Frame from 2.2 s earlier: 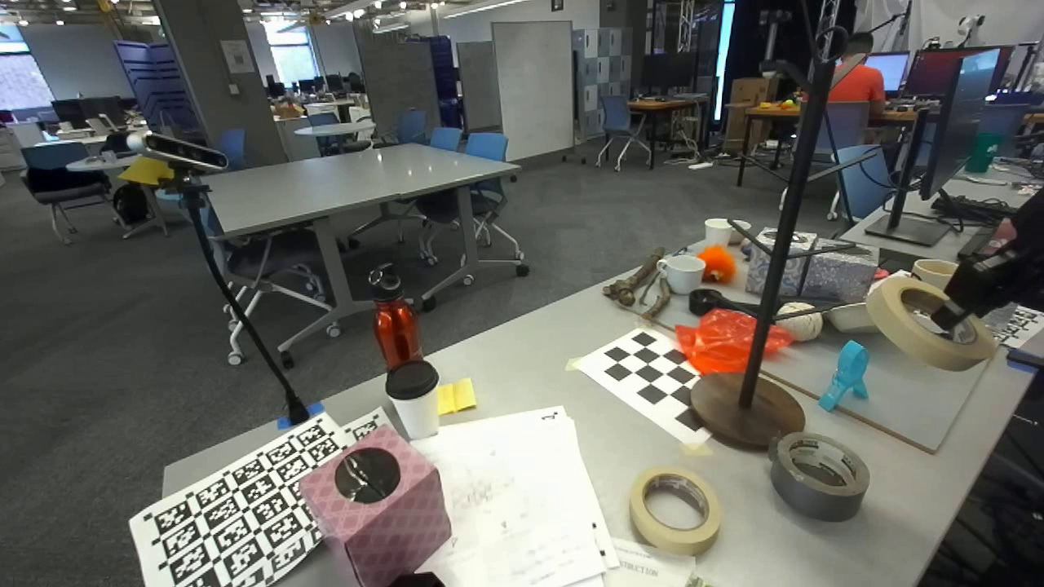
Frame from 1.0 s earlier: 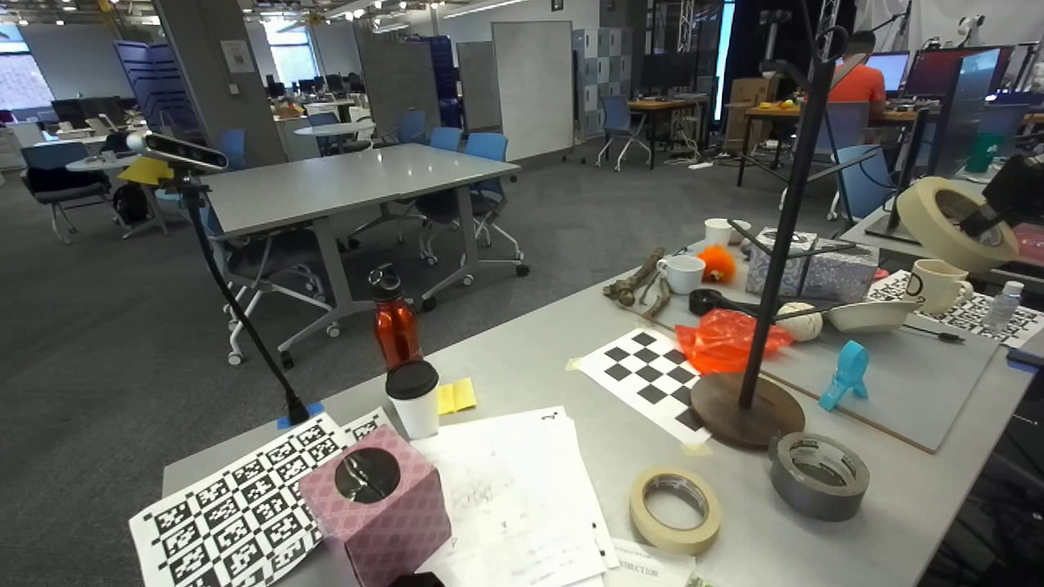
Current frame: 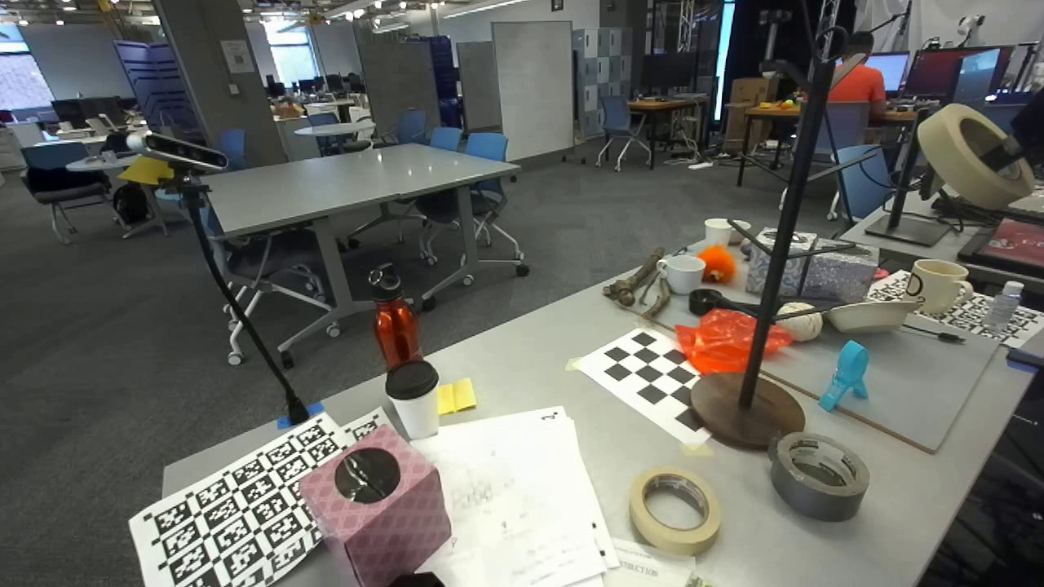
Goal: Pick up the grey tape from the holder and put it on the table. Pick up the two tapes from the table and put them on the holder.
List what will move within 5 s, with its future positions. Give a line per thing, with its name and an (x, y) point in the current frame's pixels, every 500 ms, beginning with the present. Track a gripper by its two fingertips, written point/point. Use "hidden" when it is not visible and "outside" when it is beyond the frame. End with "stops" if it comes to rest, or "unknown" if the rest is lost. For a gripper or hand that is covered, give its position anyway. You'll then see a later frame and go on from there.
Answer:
wide cream masking tape roll: (976, 157) (975, 152) (970, 148) (959, 132) (935, 139) (913, 153) (898, 156) (890, 163) (878, 171) (857, 181) (836, 192)
gripper: (1001, 169)/(986, 166) (1000, 169)/(985, 166) (996, 163)/(981, 160) (984, 147)/(970, 142) (959, 156)/(945, 151) (935, 173)/(921, 169) (923, 173)/(909, 169) (915, 180)/(901, 176) (906, 186)/(892, 183) (905, 189)/(881, 183) (923, 183)/(873, 171)

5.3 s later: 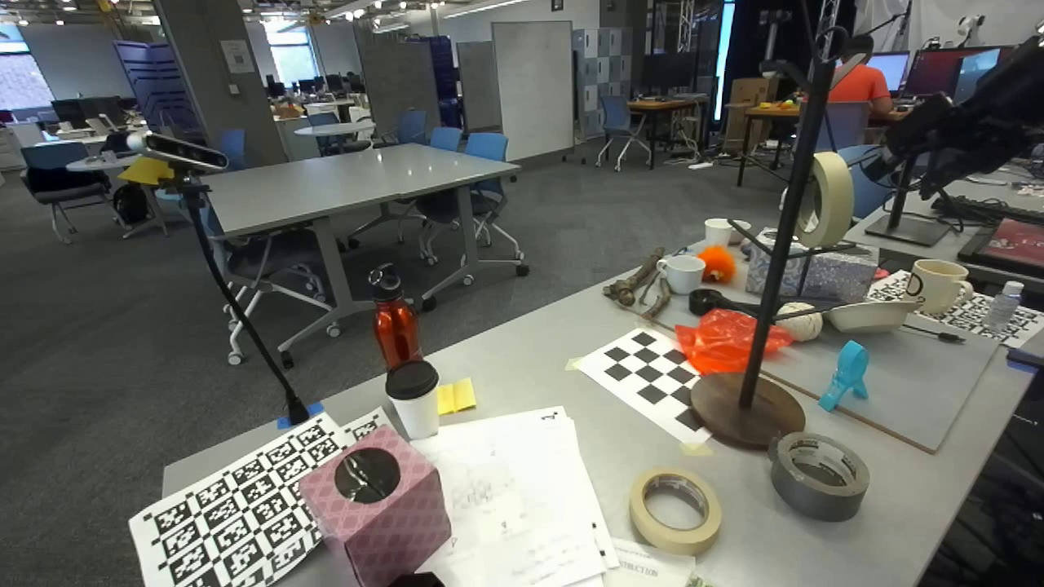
gripper: (924, 187)/(872, 176) (951, 195)/(898, 192) (993, 222)/(937, 231) (1016, 252)/(965, 274) (992, 275)/(942, 300) (952, 300)/(897, 320) (952, 302)/(896, 322) (944, 318)/(889, 340) (909, 386)/(859, 413) (846, 422)/(803, 451) (811, 446)/(766, 474)

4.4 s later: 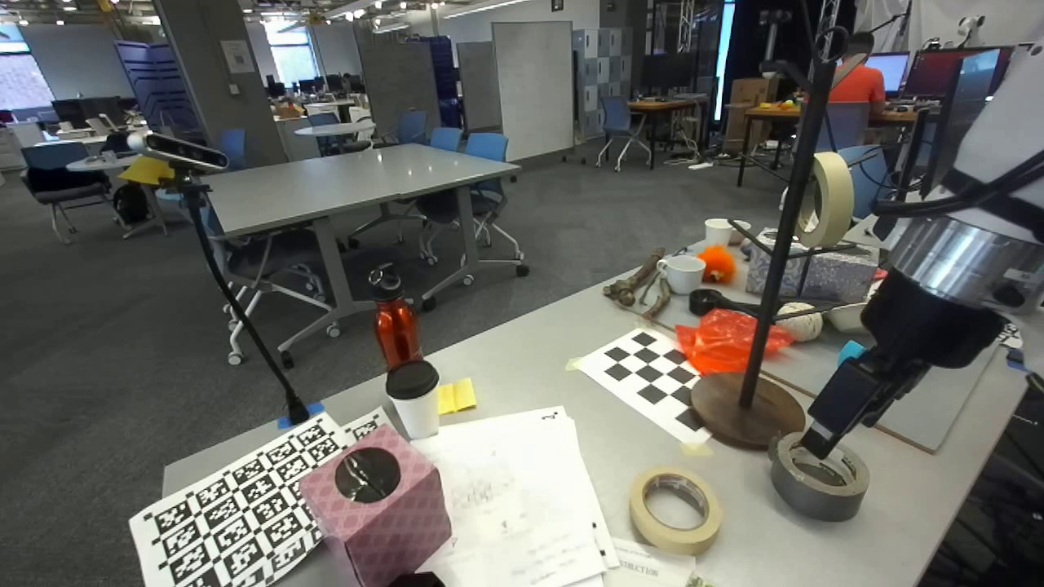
gripper: (858, 420)/(814, 450) (817, 440)/(772, 467) (792, 458)/(747, 485) (792, 460)/(744, 486) (782, 472)/(725, 493) (758, 478)/(699, 499) (741, 487)/(683, 507) (740, 492)/(682, 510) (745, 484)/(687, 499) (740, 491)/(695, 502) (723, 496)/(709, 500)

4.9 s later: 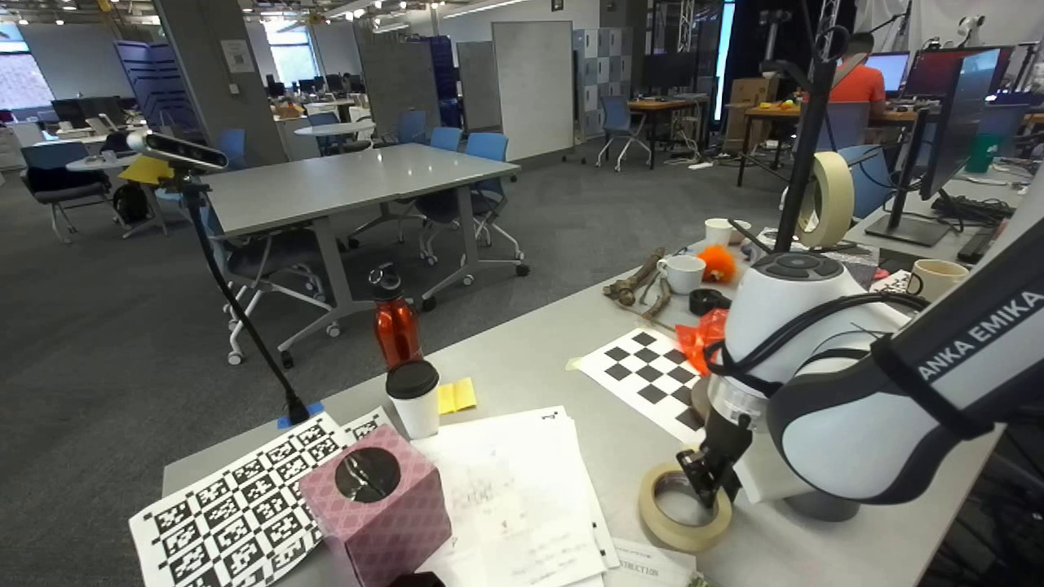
narrow beige masking tape roll: (685, 505) (688, 495) (693, 470) (731, 463) (769, 451) (803, 434) (834, 417) (861, 403) (889, 388) (902, 340) (896, 312)
gripper: (727, 496)/(706, 502) (724, 488)/(711, 491) (725, 464)/(711, 467) (765, 458)/(751, 461) (824, 449)/(808, 450) (868, 421)/(852, 421) (870, 425)/(854, 425) (894, 413)/(877, 413) (934, 397)/(916, 396) (946, 353)/(928, 349) (934, 327)/(917, 321)

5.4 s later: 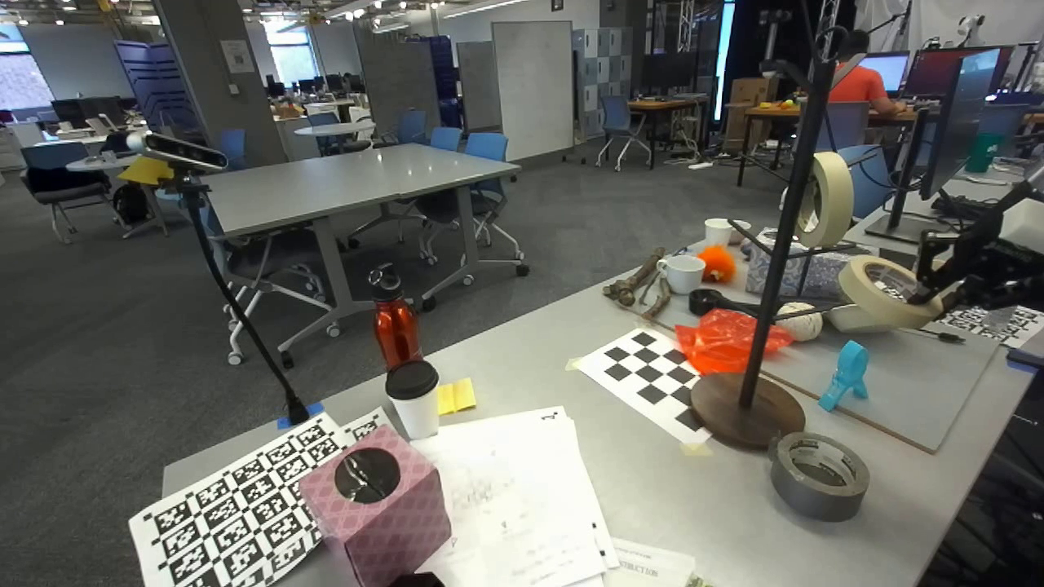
narrow beige masking tape roll: (891, 292) (879, 294) (878, 297) (870, 302) (862, 307) (850, 313) (838, 320) (797, 333) (783, 337) stops
gripper: (929, 315)/(913, 308) (916, 320)/(900, 312) (915, 325)/(899, 317) (912, 333)/(896, 325) (894, 331)/(878, 324) (879, 341)/(864, 334) (873, 346)/(858, 339) (878, 350)/(844, 333) (899, 351)/(833, 320) (930, 360)/(860, 333) (973, 356)/(895, 335)

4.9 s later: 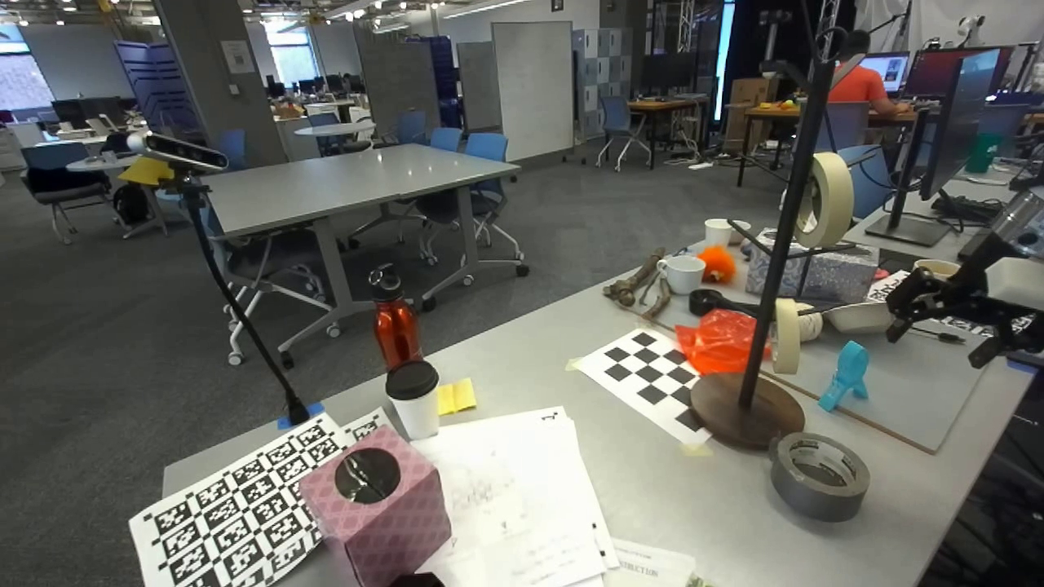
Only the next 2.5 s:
gripper: (970, 360)/(893, 338) (975, 318)/(900, 298) (952, 275)/(881, 249) (948, 252)/(879, 226) (963, 240)/(894, 216) (965, 241)/(895, 216)

